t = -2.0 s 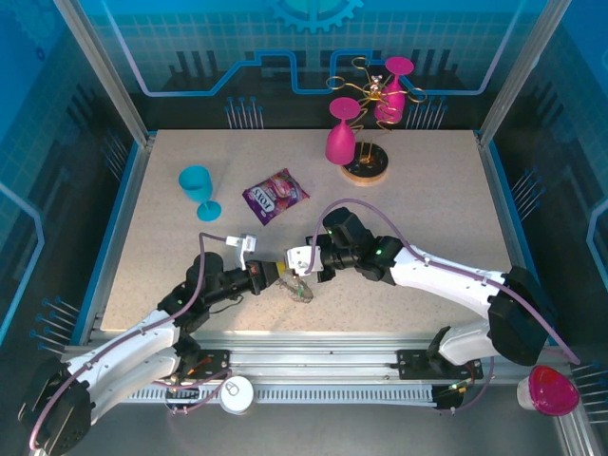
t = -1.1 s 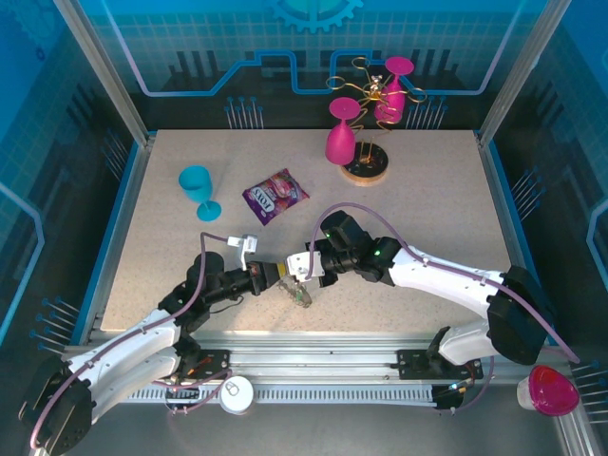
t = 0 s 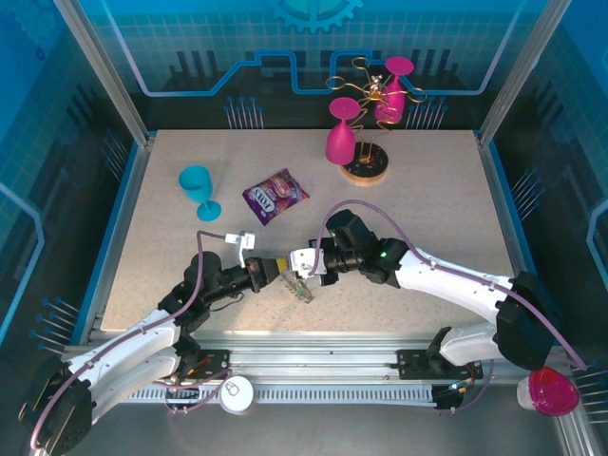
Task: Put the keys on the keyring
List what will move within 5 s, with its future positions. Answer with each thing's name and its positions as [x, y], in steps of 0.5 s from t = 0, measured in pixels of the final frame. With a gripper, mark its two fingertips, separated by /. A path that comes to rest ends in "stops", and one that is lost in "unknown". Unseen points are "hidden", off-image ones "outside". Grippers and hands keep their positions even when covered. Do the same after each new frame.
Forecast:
metal keyring plate with green tag: [296, 284] [292, 282] [289, 279] [294, 278] [291, 278] [291, 278] [291, 278] [289, 279] [286, 282] [286, 272] [293, 266]
robot's left gripper: [285, 261]/[285, 261] [285, 260]/[285, 260] [283, 260]/[283, 260] [283, 259]/[283, 259] [283, 257]/[283, 257] [282, 256]/[282, 256] [281, 256]/[281, 256] [281, 256]/[282, 256] [282, 256]/[282, 256] [281, 249]/[281, 249] [285, 243]/[285, 243]
robot's right gripper: [296, 267]/[296, 266] [296, 270]/[296, 269] [298, 256]/[298, 256] [294, 255]/[294, 255] [294, 255]/[294, 254] [293, 257]/[293, 256] [293, 257]/[293, 257] [291, 263]/[291, 262] [290, 266]/[290, 265] [294, 282]/[292, 268] [309, 234]/[311, 226]

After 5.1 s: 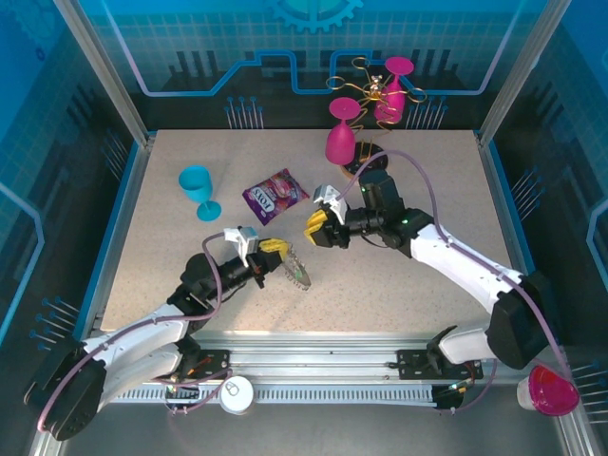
robot's left gripper: [286, 243]/[286, 244] [289, 244]/[289, 244] [290, 244]/[290, 244] [292, 246]/[292, 246] [292, 245]/[292, 245] [282, 236]/[291, 249] [285, 250]/[292, 262] [289, 252]/[294, 260] [293, 257]/[293, 257] [293, 254]/[293, 254] [293, 250]/[293, 250]
robot's right gripper: [306, 234]/[308, 226] [300, 244]/[300, 237] [300, 247]/[299, 242] [298, 250]/[297, 245] [297, 250]/[297, 249] [301, 252]/[301, 252] [301, 257]/[301, 257] [298, 257]/[298, 257] [299, 258]/[299, 248] [309, 260]/[310, 247] [303, 256]/[303, 255]

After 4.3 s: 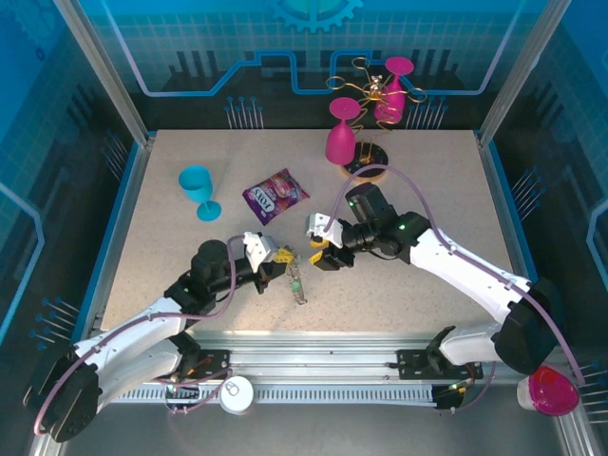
metal keyring plate with green tag: [295, 277] [297, 272] [298, 267] [299, 261] [299, 264] [299, 268] [299, 271] [300, 270] [305, 269] [299, 270] [297, 271]
robot's right gripper: [311, 260]/[313, 246] [304, 257]/[304, 251] [298, 258]/[298, 257] [314, 249]/[315, 242] [308, 243]/[309, 236] [304, 248]/[303, 243] [304, 254]/[303, 248] [302, 250]/[302, 250] [302, 251]/[302, 250] [300, 253]/[300, 252] [311, 255]/[312, 242]

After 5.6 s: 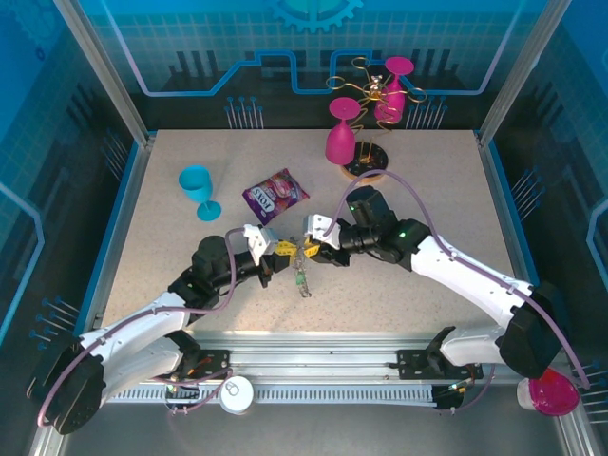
key with pale green tag: [303, 256] [300, 257] [302, 259] [304, 261] [307, 264] stops
robot's left gripper: [296, 249]/[296, 249] [295, 248]/[295, 248] [297, 249]/[297, 249] [301, 255]/[301, 255] stops
robot's right gripper: [306, 253]/[307, 246] [302, 255]/[302, 254] [316, 242]/[317, 233] [308, 250]/[308, 242] [304, 256]/[304, 250] [304, 259]/[304, 254] [303, 255]/[303, 255] [303, 260]/[303, 260] [311, 254]/[312, 246] [306, 261]/[306, 252] [304, 257]/[304, 257]

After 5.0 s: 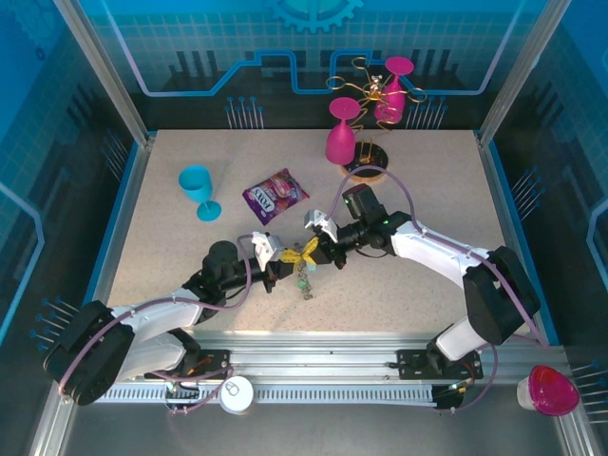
robot's right gripper: [304, 257]/[304, 257] [304, 259]/[304, 259] [303, 260]/[303, 260] [308, 258]/[309, 247] [304, 259]/[304, 252] [303, 258]/[303, 256] [302, 258]/[302, 258] [301, 259]/[301, 259] [304, 263]/[304, 253] [310, 258]/[312, 246] [307, 256]/[307, 256]

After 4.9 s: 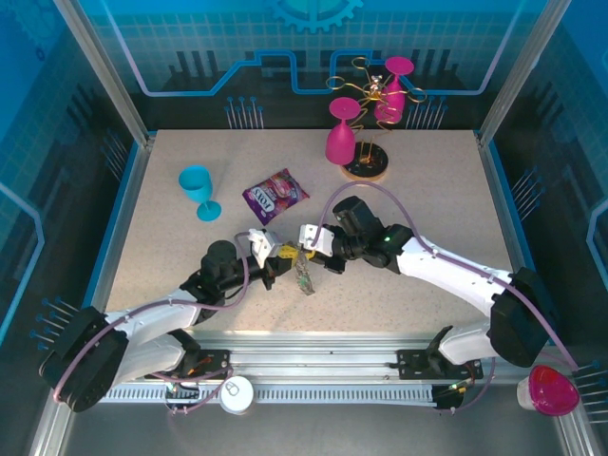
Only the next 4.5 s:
metal keyring plate with green tag: [302, 270] [292, 269] [310, 263] [305, 266] [300, 269] [297, 270] [293, 250] [290, 253] [294, 265] [299, 262]
robot's right gripper: [308, 255]/[308, 254] [302, 268]/[303, 259] [312, 247]/[314, 237] [315, 250]/[318, 239] [311, 266]/[314, 252] [299, 266]/[303, 251] [299, 262]/[301, 255] [297, 257]/[298, 257] [306, 252]/[306, 252] [311, 241]/[311, 240]

